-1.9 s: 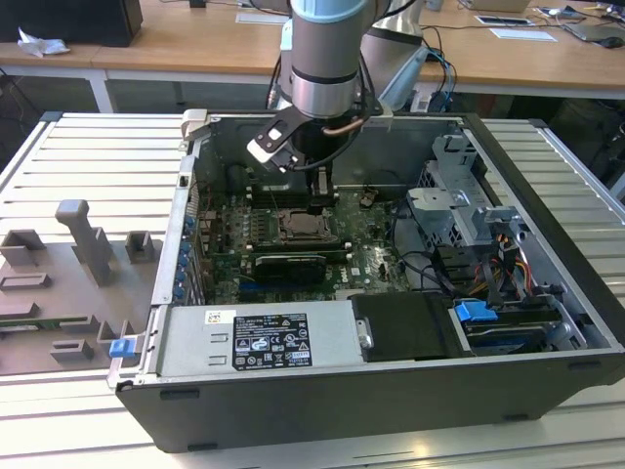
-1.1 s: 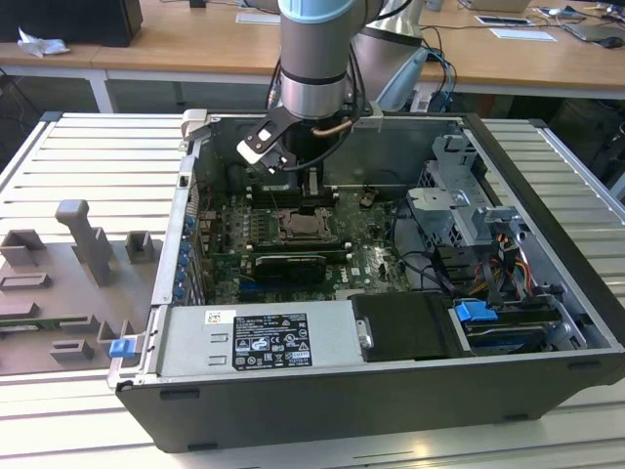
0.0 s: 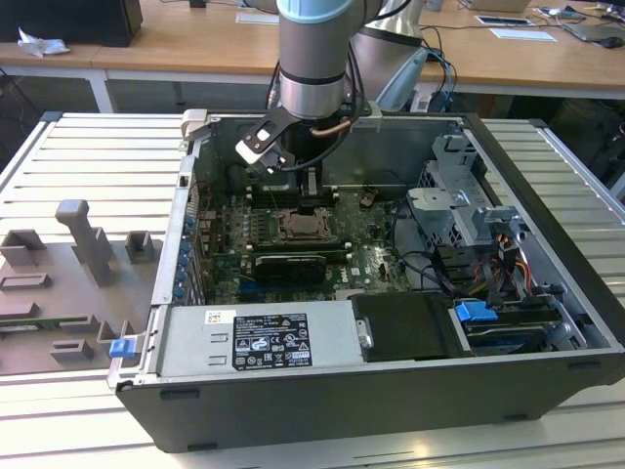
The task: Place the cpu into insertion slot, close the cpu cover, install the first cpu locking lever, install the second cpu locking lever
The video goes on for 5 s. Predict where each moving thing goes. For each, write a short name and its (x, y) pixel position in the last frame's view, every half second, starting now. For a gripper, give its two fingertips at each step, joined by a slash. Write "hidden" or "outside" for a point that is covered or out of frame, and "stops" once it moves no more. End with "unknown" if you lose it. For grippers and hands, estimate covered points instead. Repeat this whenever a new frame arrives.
gripper: (307, 216)/(307, 216) (307, 215)/(307, 215) (307, 213)/(307, 213) (307, 211)/(307, 211) (308, 199)/(308, 199) (309, 190)/(309, 190) stops

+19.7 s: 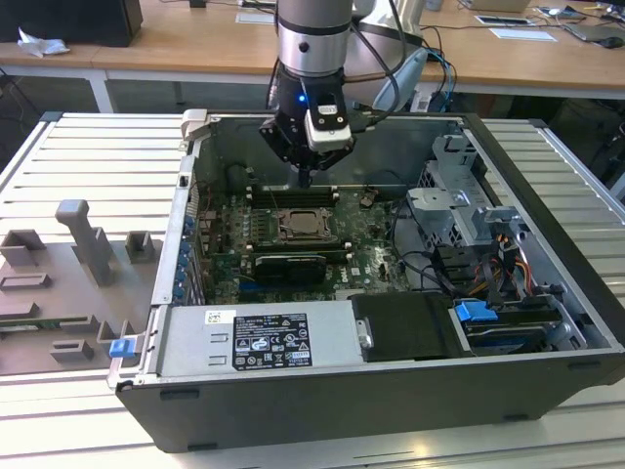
gripper: (306, 189)/(306, 189) (304, 190)/(304, 190) (304, 191)/(303, 191) (303, 192)/(303, 192) (293, 192)/(293, 192) (281, 194)/(281, 194) (278, 197)/(278, 197) (272, 198)/(272, 198) (264, 198)/(264, 198) (260, 194)/(260, 194) (259, 189)/(258, 189)

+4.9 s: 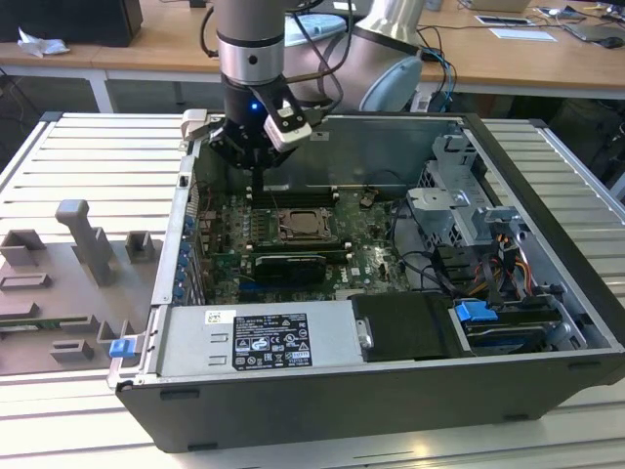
metal CPU locking lever: (270, 192) (278, 195) (285, 197) (293, 199) (299, 200) (299, 200) (299, 200) (299, 200) (299, 202) stops
gripper: (259, 190)/(258, 190) (263, 189)/(262, 189) (278, 189)/(277, 189) (294, 190)/(293, 190) (295, 187)/(295, 187) (295, 190)/(295, 190) (299, 194)/(299, 194) (303, 197)/(302, 197) (304, 199)/(304, 199) stops

